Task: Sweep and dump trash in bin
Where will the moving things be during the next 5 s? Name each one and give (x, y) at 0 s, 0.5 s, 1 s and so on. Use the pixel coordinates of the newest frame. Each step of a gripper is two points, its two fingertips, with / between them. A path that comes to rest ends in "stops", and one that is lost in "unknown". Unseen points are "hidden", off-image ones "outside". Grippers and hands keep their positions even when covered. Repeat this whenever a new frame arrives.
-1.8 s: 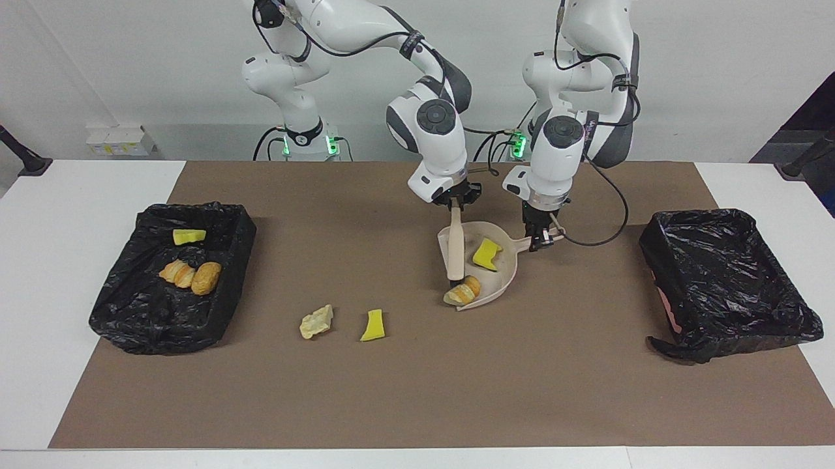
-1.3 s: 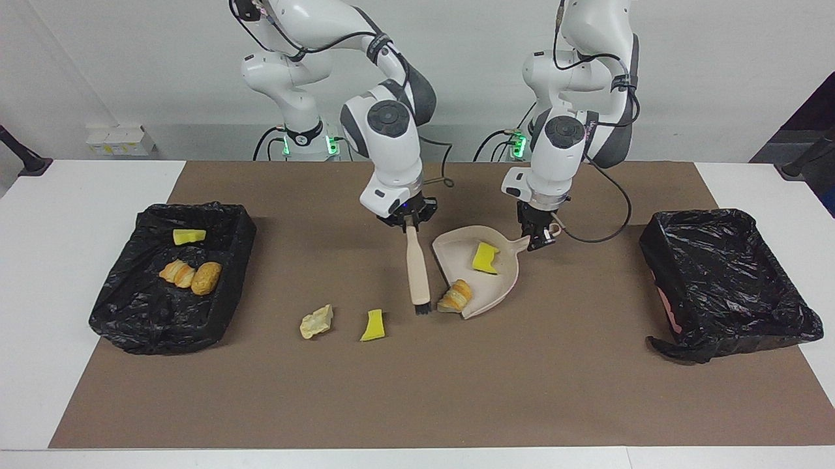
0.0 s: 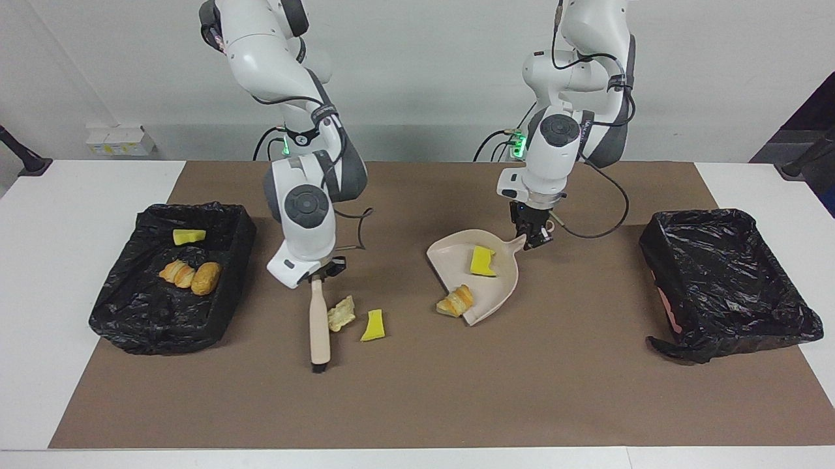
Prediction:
beige hand brush: (318, 323) (405, 296) (444, 271) (456, 257) (452, 255) (453, 240) (456, 221) (457, 208) (454, 209) (453, 210) (452, 203)
beige dustpan: (476, 272) (476, 272) (477, 273) (484, 276) (496, 283) (535, 284) (589, 283) (674, 279) (750, 274) (785, 270) (800, 264)
golden croissant piece: (455, 301) (464, 298) (483, 293) (493, 294) (507, 300) (550, 301) (610, 301) (700, 297) (774, 290) (796, 284) (750, 299)
larger yellow sponge piece: (483, 262) (483, 262) (487, 260) (496, 260) (505, 266) (541, 266) (591, 264) (673, 260) (751, 254) (790, 248) (766, 251)
small yellow sponge wedge: (373, 326) (431, 307) (468, 278) (481, 273) (484, 282) (520, 286) (575, 288) (660, 287) (731, 280) (747, 273) (728, 275)
pale pastry scrap: (341, 314) (422, 282) (454, 265) (475, 259) (481, 263) (514, 266) (564, 267) (645, 264) (718, 258) (752, 253) (733, 263)
robot's left gripper: (520, 240)/(527, 249) (520, 240)/(527, 249) (521, 240)/(528, 249) (527, 243)/(535, 252) (534, 244)/(543, 253) (563, 240)/(573, 248) (615, 232)/(628, 239) (702, 224)/(717, 230) (793, 217)/(812, 222) outside outside
robot's right gripper: (314, 279)/(324, 279) (390, 257)/(400, 255) (423, 236)/(432, 233) (431, 226)/(440, 223) (432, 223)/(441, 221) (437, 210)/(447, 208) (448, 192)/(457, 191) (448, 178)/(457, 179) (445, 181)/(453, 181) (444, 182)/(453, 182) (438, 193)/(460, 194)

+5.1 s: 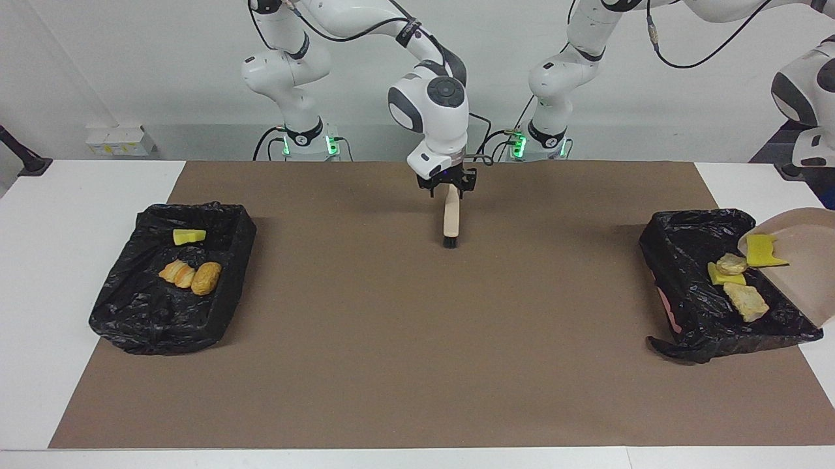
beige dustpan: (801, 263) (800, 259) (798, 255) (788, 250) (760, 259) (702, 281) (585, 290) (486, 297) (452, 304) (443, 313) (441, 318)
larger yellow sponge piece: (763, 251) (761, 248) (757, 245) (728, 255) hidden hidden (716, 259) stops
pale pastry scrap: (731, 264) (739, 269) (748, 274) (747, 273) hidden hidden (746, 271) stops
robot's left gripper: outside outside outside outside (833, 179)/outside (740, 214)/(760, 221) (601, 228)/(617, 233) (494, 243)/(508, 247) (458, 253)/(470, 256) (445, 264)/(458, 266) (444, 270)/(463, 273)
robot's right gripper: (434, 196)/(459, 197) (371, 232)/(407, 239) (306, 228)/(345, 237) (248, 183)/(291, 194) (231, 170)/(274, 182) (210, 173)/(256, 180) (218, 171)/(265, 176) (221, 170)/(268, 173) stops

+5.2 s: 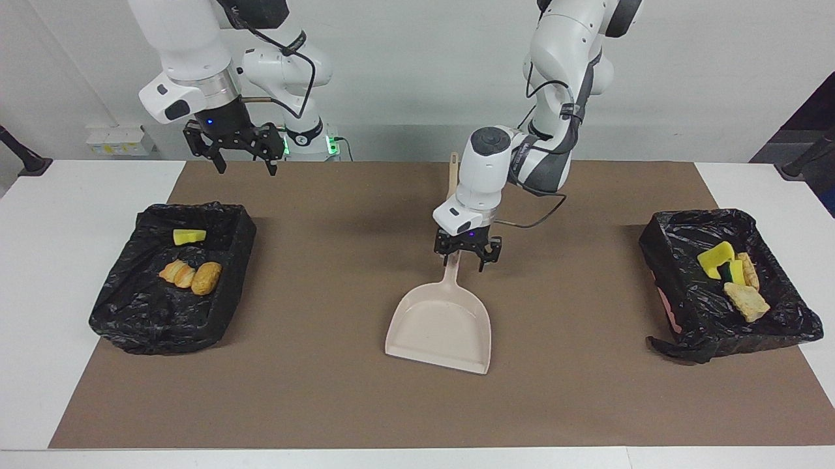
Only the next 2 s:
robot's left gripper: (448, 265)/(479, 270) (507, 259)/(548, 262) (583, 224)/(624, 225) (615, 172)/(660, 172) (620, 161)/(665, 159)

